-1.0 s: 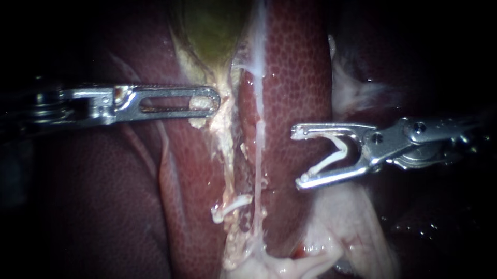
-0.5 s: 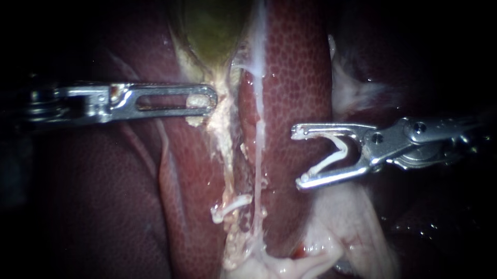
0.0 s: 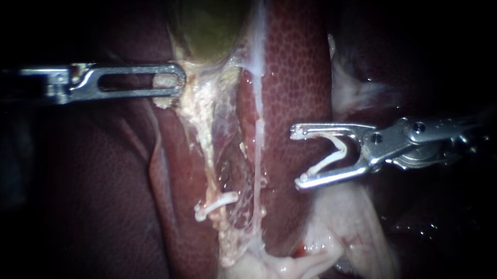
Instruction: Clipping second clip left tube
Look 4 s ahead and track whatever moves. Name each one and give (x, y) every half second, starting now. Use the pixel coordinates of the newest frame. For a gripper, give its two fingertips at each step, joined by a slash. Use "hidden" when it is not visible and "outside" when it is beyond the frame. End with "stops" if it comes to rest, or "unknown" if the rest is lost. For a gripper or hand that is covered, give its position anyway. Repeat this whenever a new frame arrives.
white surgical clip: (322, 155) (319, 155) (294, 162) (247, 176) (226, 180) (215, 196) (205, 210) stops
white surgical clip: (214, 205) (208, 203) (208, 203) (208, 204) (206, 204) (202, 207) stops
cream-colored cystic duct: (210, 163) (202, 160) (202, 161) (202, 161) (200, 162) (196, 163) (197, 164) (198, 164) (201, 164)
left gripper: (185, 78)/(183, 84) (171, 73)/(170, 80) (171, 73)/(170, 80) (172, 75)/(170, 82) (173, 77)/(171, 83) (174, 78)/(172, 84) (177, 78)/(176, 85) stops
right gripper: (291, 130)/(296, 185) (288, 131)/(293, 186) (265, 138)/(269, 192) (221, 153)/(222, 203) (202, 157)/(199, 206) (194, 174)/(190, 223) (178, 189)/(184, 236) (176, 192)/(183, 233) (177, 203)/(179, 222)

